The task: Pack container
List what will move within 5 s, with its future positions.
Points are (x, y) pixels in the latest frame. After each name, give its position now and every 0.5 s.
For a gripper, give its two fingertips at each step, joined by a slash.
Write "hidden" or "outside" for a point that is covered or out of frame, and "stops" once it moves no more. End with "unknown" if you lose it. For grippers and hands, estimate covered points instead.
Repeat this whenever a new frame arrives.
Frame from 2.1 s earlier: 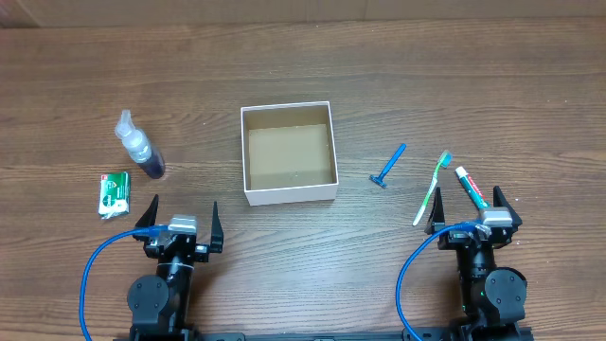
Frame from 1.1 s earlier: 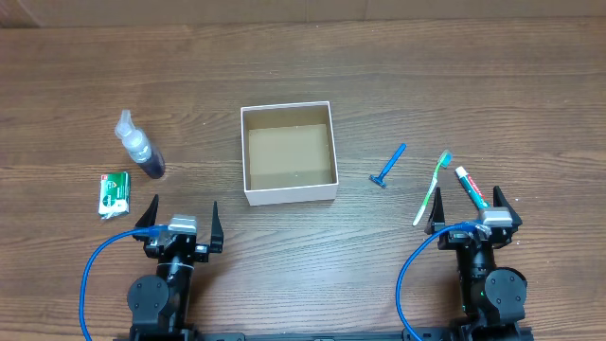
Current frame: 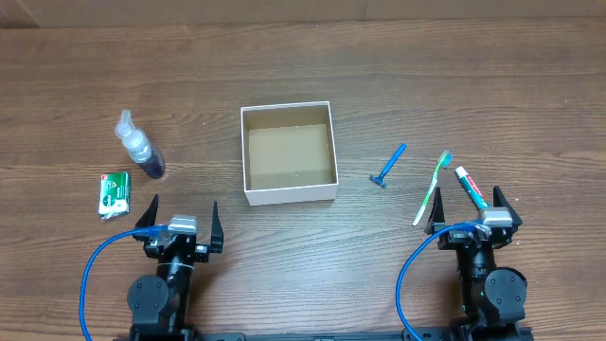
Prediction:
clear pump bottle with dark liquid: (141, 148) (141, 148) (141, 148) (141, 148) (141, 148) (141, 148) (141, 148) (141, 148) (143, 148) (146, 148) (157, 138)
robot's left gripper: (161, 198)/(213, 203) (161, 198)/(213, 203) (161, 198)/(213, 203) (157, 208)/(209, 207) (124, 196)/(183, 185) (134, 192)/(191, 181) (68, 166)/(122, 139) (102, 153)/(149, 136) (111, 151)/(155, 135) (135, 144)/(155, 138) (139, 143)/(154, 139)
robot's right gripper: (438, 189)/(493, 189) (438, 189)/(493, 189) (438, 189)/(493, 189) (432, 194)/(482, 194) (428, 154)/(480, 155) (411, 150)/(461, 150) (415, 151)/(465, 152) stops

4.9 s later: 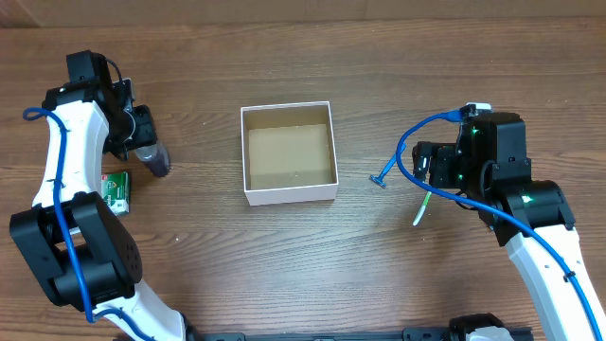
clear pump bottle with dark liquid: (147, 148) (187, 111) (239, 115) (258, 132) stops
robot's left gripper: (138, 143)/(154, 138) (157, 127)/(174, 124) (246, 104)/(265, 105) (250, 128)/(267, 127) (237, 126)/(274, 125) (201, 111)/(257, 110) (44, 174)/(100, 141) (83, 203)/(127, 180) (104, 209)/(145, 191) (114, 207)/(138, 197) (118, 205)/(139, 195)

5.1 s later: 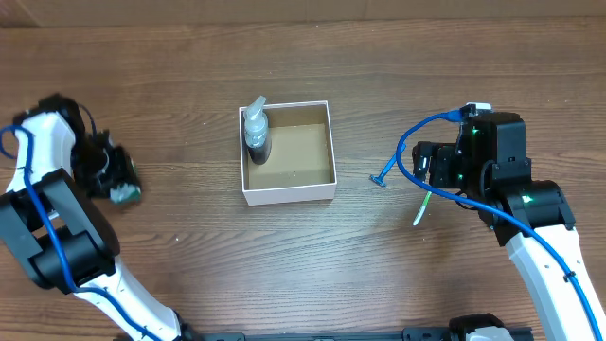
green soap packet: (121, 182) (241, 161) (312, 165) (312, 151) stops
blue razor: (389, 167) (389, 167) (389, 167) (389, 167) (389, 167) (389, 167) (389, 167) (391, 167) (392, 155) (391, 136) hidden
robot's left gripper: (119, 194)/(139, 185) (227, 91)/(228, 91) (297, 127)/(297, 127) (249, 110)/(269, 115) (116, 117)/(166, 106) (131, 130)/(176, 118) stops
robot's right gripper: (415, 152)/(465, 153) (415, 152)/(465, 153) (415, 152)/(465, 153) (415, 158)/(465, 159) (418, 127)/(468, 137) (384, 150)/(425, 164) (378, 161)/(409, 173) (391, 167)/(399, 170) (397, 172)/(398, 173) (347, 101)/(349, 101) (307, 137)/(311, 135)

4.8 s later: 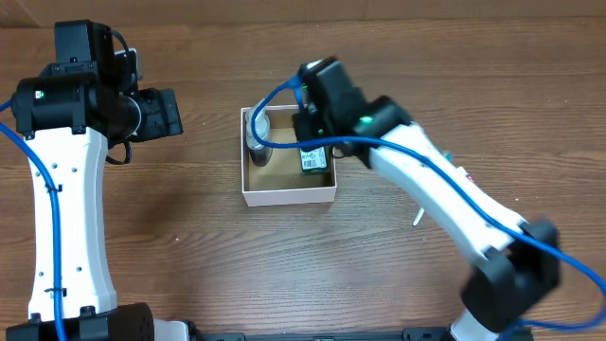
green and white toothbrush: (432, 187) (432, 187) (432, 187) (432, 187) (432, 187) (432, 187) (433, 188) (440, 189) (431, 172) (369, 162) (308, 152)
robot's right gripper: (308, 125)/(309, 124) (296, 144)/(331, 132) (431, 94)/(481, 113) (414, 171)/(454, 191) (416, 180)/(451, 197) (423, 187)/(453, 200) (433, 183)/(449, 190) (441, 186)/(442, 186) (430, 154)/(431, 154) (325, 112)/(326, 112) (297, 140)/(321, 132)

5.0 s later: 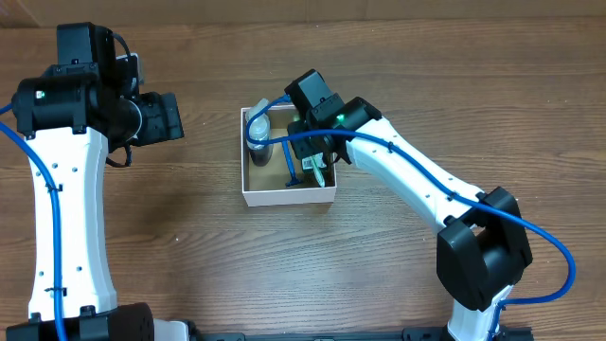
green and white toothbrush: (308, 152) (303, 154) (299, 157) (295, 159) stops
teal toothpaste tube: hidden hidden hidden (482, 206) (482, 206) (480, 206) (474, 207) (469, 205) (419, 136) (345, 128) (308, 152)
robot's right gripper: (297, 140)/(321, 132) (388, 104)/(427, 106) (475, 170)/(526, 187) (463, 197)/(509, 207) (459, 198)/(505, 200) (454, 204)/(493, 204) (460, 203)/(477, 203) (466, 199)/(467, 199) (448, 124)/(449, 124) (316, 130)/(317, 129) (301, 145)/(304, 143)

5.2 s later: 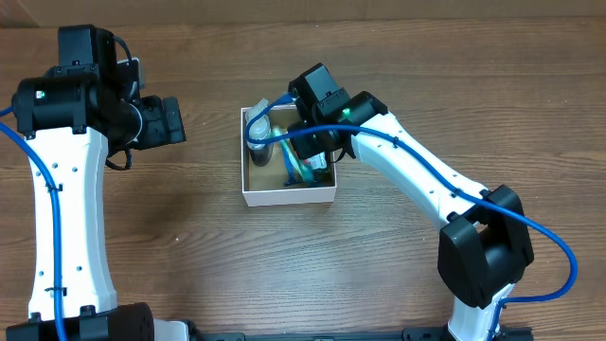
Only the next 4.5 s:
robot's left gripper: (131, 142)/(182, 130) (131, 142)/(182, 129) (167, 106)/(221, 109) (160, 122)/(214, 124) (149, 208)/(207, 209) (148, 234)/(205, 233) stops
robot's right gripper: (299, 141)/(308, 137) (316, 107)/(349, 99) (429, 69)/(480, 81) (441, 93)/(491, 109) (428, 171)/(479, 185) (421, 222)/(466, 241) (421, 227)/(466, 246) (433, 197)/(483, 200) (417, 195)/(471, 182) (421, 197)/(474, 185)

